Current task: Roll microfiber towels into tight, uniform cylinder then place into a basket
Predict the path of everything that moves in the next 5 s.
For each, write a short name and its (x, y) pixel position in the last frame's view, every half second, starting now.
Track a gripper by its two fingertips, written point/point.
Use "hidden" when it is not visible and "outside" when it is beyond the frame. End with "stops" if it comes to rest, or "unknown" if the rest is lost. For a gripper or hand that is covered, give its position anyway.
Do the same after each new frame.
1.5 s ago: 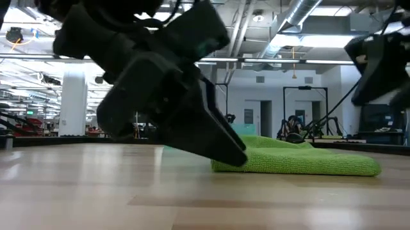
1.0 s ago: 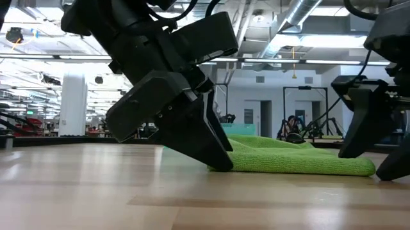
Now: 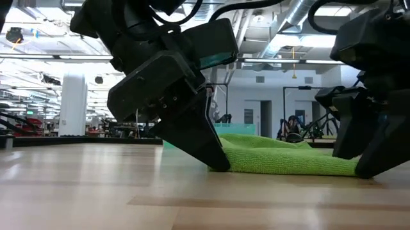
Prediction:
green microfiber towel: (286, 157) (285, 155) (283, 154) (272, 153) (248, 152) (233, 149) (229, 142) (226, 135) (224, 134) (240, 152) (243, 152)
robot's left gripper: (222, 168)/(221, 175) (229, 166)/(229, 166) (208, 164)/(209, 162) (204, 164)/(206, 162) (208, 162)/(210, 160) (211, 163)/(214, 161) (200, 162)/(202, 162) (184, 108)/(184, 108) (169, 103)/(170, 103) (154, 104)/(155, 103) (185, 90)/(189, 93)
robot's right gripper: (357, 178)/(330, 168) (367, 172)/(362, 171) (404, 151)/(398, 152) (355, 142)/(353, 142) (309, 139)/(308, 139) (285, 149)/(285, 149) (286, 156)/(286, 156) (288, 147)/(288, 147) (288, 147)/(288, 147) (301, 157)/(301, 157) (306, 153)/(306, 153)

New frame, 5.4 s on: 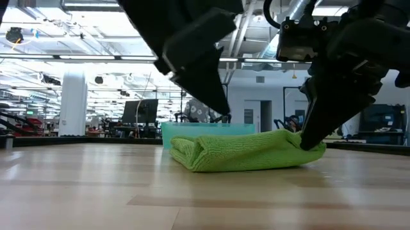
green microfiber towel: (245, 151) (239, 150) (228, 149) (216, 147) (212, 147) (213, 147) (213, 147) (214, 148) stops
robot's left gripper: (222, 111)/(225, 112) (230, 135)/(231, 136) (214, 156)/(215, 157) (215, 155)/(215, 156) (213, 143)/(214, 145) (208, 114)/(208, 115) (247, 112)/(248, 112) (237, 129)/(238, 130) (210, 147)/(211, 149) (197, 157)/(197, 158) (196, 158)/(196, 159)
robot's right gripper: (302, 146)/(302, 146) (293, 145)/(293, 145) (277, 139)/(277, 139) (263, 140)/(264, 140) (259, 143)/(260, 143) (259, 143)/(260, 143) (258, 143)/(258, 143) (259, 143)/(259, 143) (262, 146)/(263, 146) (262, 147)/(265, 147) (269, 101)/(269, 105)

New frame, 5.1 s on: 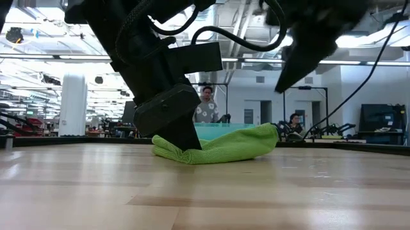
green microfiber towel: (217, 146) (216, 148) (214, 150) (213, 151) (216, 151) (227, 152) (233, 152) stops
robot's left gripper: (196, 158)/(196, 159) (196, 158)/(196, 160) (196, 158)/(196, 160) (196, 158)/(196, 160) (194, 158)/(195, 159) (195, 158)/(195, 160) (193, 161)/(193, 163) (192, 161)/(191, 163) stops
robot's right gripper: (279, 88)/(276, 93) (267, 104)/(261, 104) (255, 143)/(253, 141) (254, 160)/(254, 158) (259, 160)/(259, 159) (270, 166)/(270, 165) (284, 168)/(283, 169) (275, 160)/(274, 161) (284, 152)/(281, 157) (330, 87)/(308, 93) (328, 155)/(298, 140)

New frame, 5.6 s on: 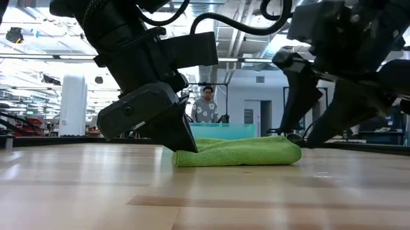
green microfiber towel: (236, 152) (235, 153) (234, 153) (232, 153) (229, 152) (227, 152) (227, 152) (227, 152) (234, 153) (251, 151) (259, 148)
robot's left gripper: (189, 163)/(189, 164) (189, 163)/(189, 164) (186, 157)/(185, 158) (181, 105)/(180, 107) (182, 100)/(181, 104) (187, 121)/(182, 140) (194, 147)/(190, 165) (183, 161)/(180, 179) (178, 177)/(178, 178) (168, 139)/(168, 138) (168, 161)/(169, 160)
robot's right gripper: (309, 147)/(283, 131) (294, 170)/(273, 152) (288, 175)/(280, 168) (287, 174)/(285, 172) (284, 173)/(282, 172) (283, 173)/(282, 172) (283, 173)/(282, 172) (285, 174)/(283, 173) (293, 174)/(292, 173) (388, 148)/(383, 148) (384, 147)/(379, 149)

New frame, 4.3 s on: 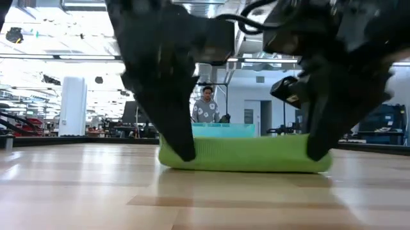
green microfiber towel: (245, 153) (260, 147) (256, 149) (244, 150) (231, 150) (218, 151) (220, 151) (218, 151) (206, 152) (203, 152) (200, 153)
robot's left gripper: (175, 165)/(175, 165) (162, 151)/(163, 150) (171, 158)/(172, 157) (155, 164)/(156, 164) (159, 163)/(159, 163) (160, 163)/(161, 162) (160, 163)/(161, 162) (163, 162)/(163, 161) (163, 161)/(164, 160) (161, 162)/(162, 160) (151, 162)/(157, 155)
robot's right gripper: (323, 164)/(320, 163) (394, 144)/(389, 144) (376, 148)/(370, 149) outside/(371, 141) (288, 100)/(272, 106) (262, 127)/(257, 128) (294, 114)/(282, 116) (265, 138)/(259, 138) (256, 147)/(255, 145) (255, 147)/(251, 144) (256, 165)/(252, 161)

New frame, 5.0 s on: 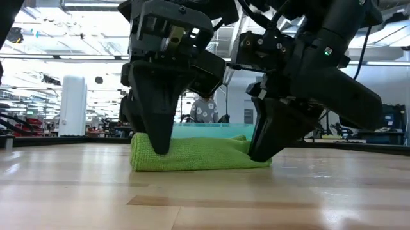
green microfiber towel: (200, 153) (199, 148) (199, 148) (201, 151) (203, 151) (206, 151) (206, 151) (208, 149) stops
robot's left gripper: (151, 162)/(157, 155) (134, 125)/(133, 122) (156, 98)/(150, 91) (165, 152)/(163, 156) (155, 145)/(156, 152) (161, 158)/(163, 165) (151, 173)/(155, 179) stops
robot's right gripper: (256, 165)/(252, 161) (259, 168)/(256, 164) (260, 169)/(257, 165) (261, 170)/(257, 166) (264, 172)/(260, 168) (266, 172)/(262, 169) (266, 173)/(263, 170) (276, 163)/(270, 158) (313, 112)/(302, 110) (314, 117)/(297, 112) (290, 165)/(259, 138)

